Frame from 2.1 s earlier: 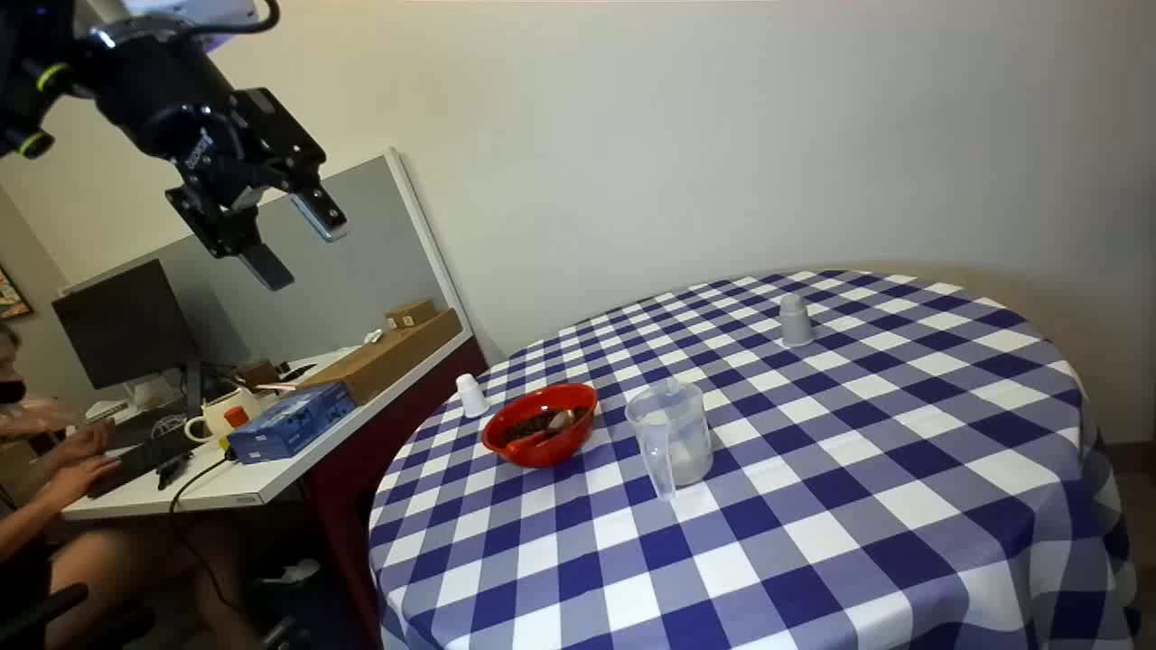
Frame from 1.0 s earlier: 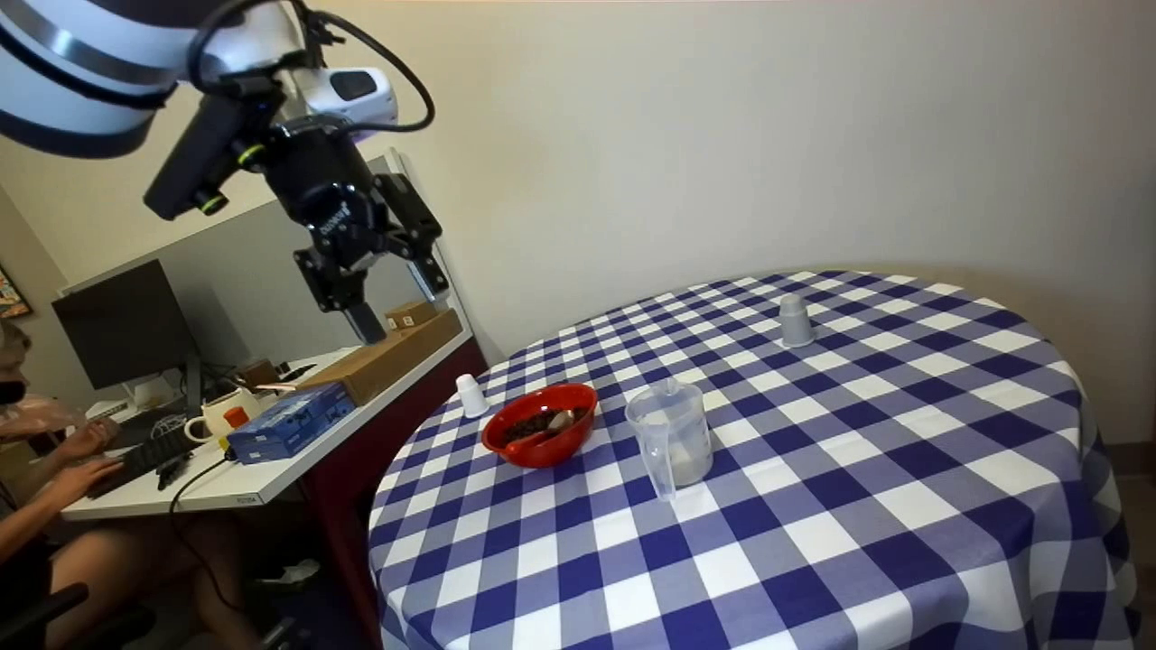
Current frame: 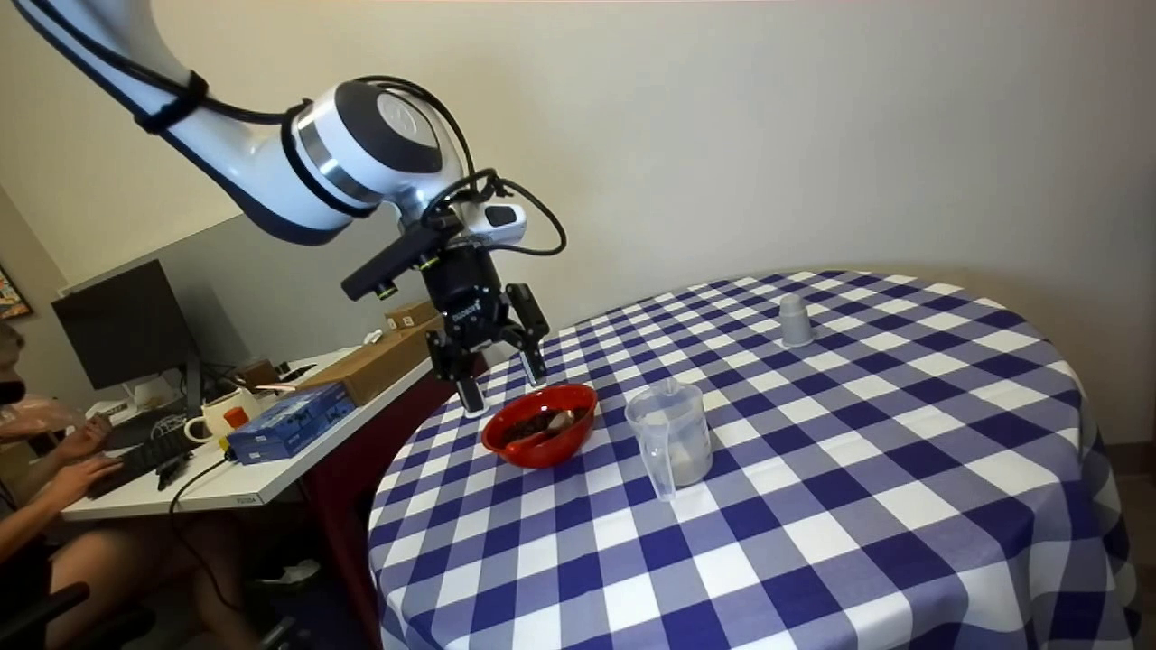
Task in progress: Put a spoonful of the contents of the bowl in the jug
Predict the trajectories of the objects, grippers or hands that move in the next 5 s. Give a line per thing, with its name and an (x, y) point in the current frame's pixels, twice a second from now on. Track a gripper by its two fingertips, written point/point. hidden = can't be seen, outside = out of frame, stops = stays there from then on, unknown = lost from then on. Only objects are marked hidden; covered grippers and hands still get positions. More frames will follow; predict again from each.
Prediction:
gripper: (540, 385)/(482, 410) (546, 402)/(489, 426) (550, 419)/(493, 442) (550, 439)/(502, 456) (537, 454)/(522, 459) (536, 454)/(524, 458) (549, 443)/(537, 450) (558, 415)/(548, 426) (539, 421)/(529, 434) (526, 439)/(516, 452) (517, 448)/(507, 461)

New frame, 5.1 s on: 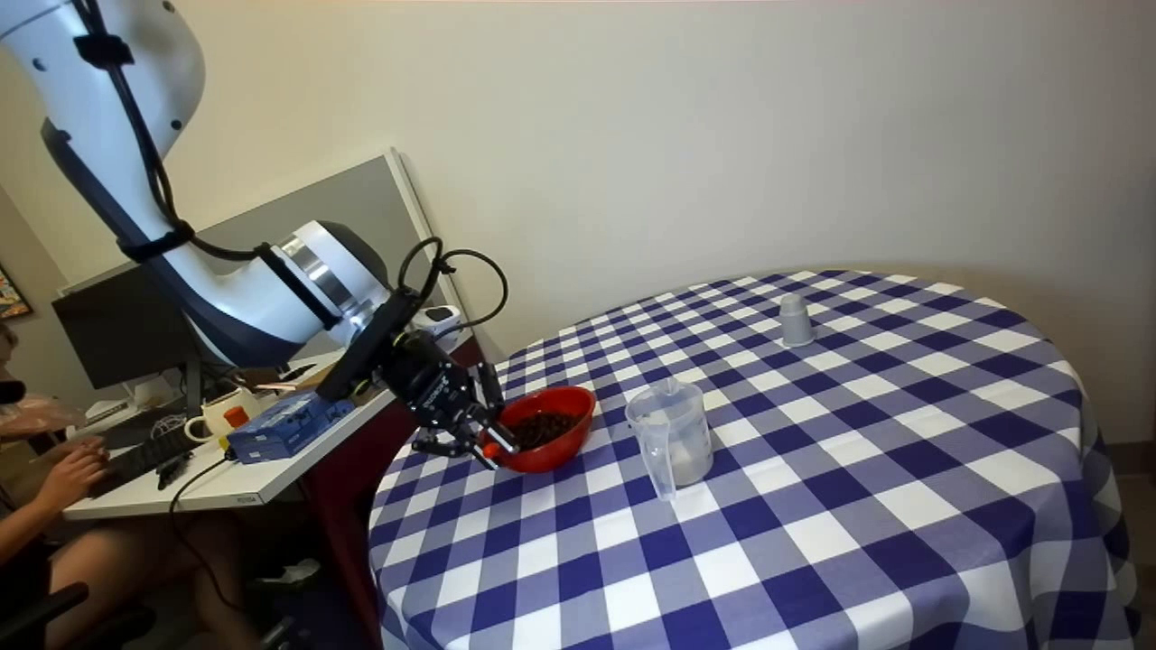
metal spoon with red handle: (517, 441) (509, 443) (502, 446) (492, 437) (489, 430) (494, 420) (494, 405) (503, 392) (516, 380) (542, 374) (576, 377)
spoonful of dark beans: (544, 424) (536, 425) (529, 426) (518, 419) (516, 413) (522, 405) (521, 392) (532, 377) (548, 364) (580, 358) (617, 358)
gripper: (515, 451)/(505, 464) (507, 460)/(495, 471) (498, 464)/(485, 473) (482, 458)/(468, 465) (485, 445)/(472, 450) (491, 444)/(478, 449) (480, 427)/(467, 431) (478, 412)/(465, 416) (502, 408)/(489, 412) (526, 405)/(512, 408) (553, 416)/(538, 418)

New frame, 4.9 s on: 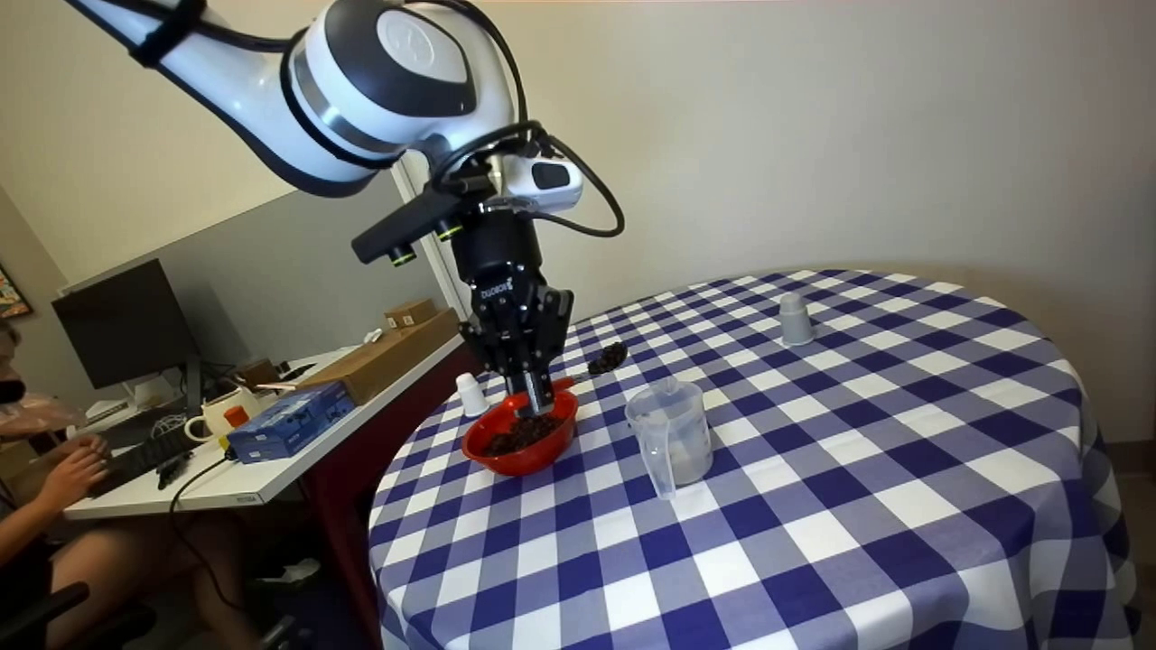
metal spoon with red handle: (567, 376) (589, 381) (593, 383) (599, 384) (609, 386) (621, 390) (619, 381) (615, 375) (618, 372) (621, 365) (623, 358)
spoonful of dark beans: (609, 358) (632, 359) (635, 359) (643, 360) (659, 361) (675, 364) (671, 358) (665, 353) (671, 374) (682, 455) (684, 463)
gripper: (546, 414)/(532, 416) (567, 420)/(552, 421) (568, 419)/(553, 421) (572, 420)/(557, 422) (587, 424)/(571, 426) (600, 426)/(584, 430) (601, 412)/(586, 419) (596, 403)/(582, 412) (607, 397)/(592, 408) (609, 388)/(596, 401) (609, 385)/(596, 399)

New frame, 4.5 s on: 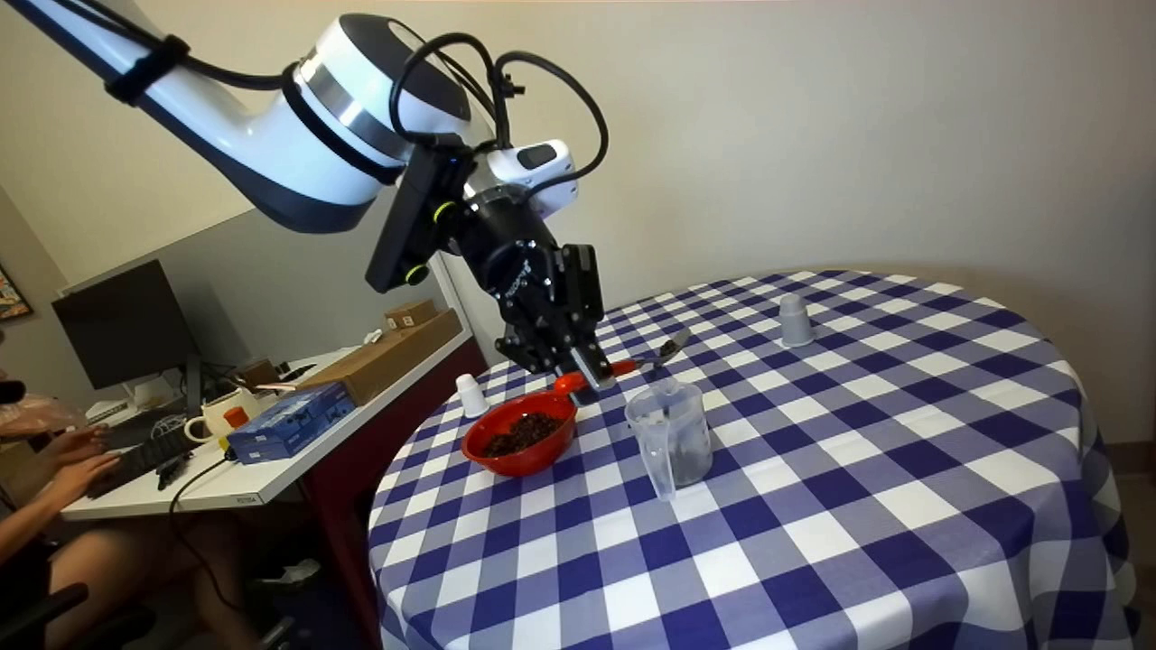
metal spoon with red handle: (621, 365) (624, 358) (626, 347) (624, 335) (600, 337) (535, 352) (491, 385) (499, 403) (507, 421) stops
gripper: (609, 388)/(596, 401) (609, 384)/(597, 398) (617, 361)/(606, 378) (621, 348)/(612, 367) (599, 346)/(591, 363) (525, 364)/(517, 377) (486, 403)/(475, 414) (496, 443)/(484, 452) (512, 454)/(500, 463) (516, 436)/(482, 458) (526, 363)/(477, 395)

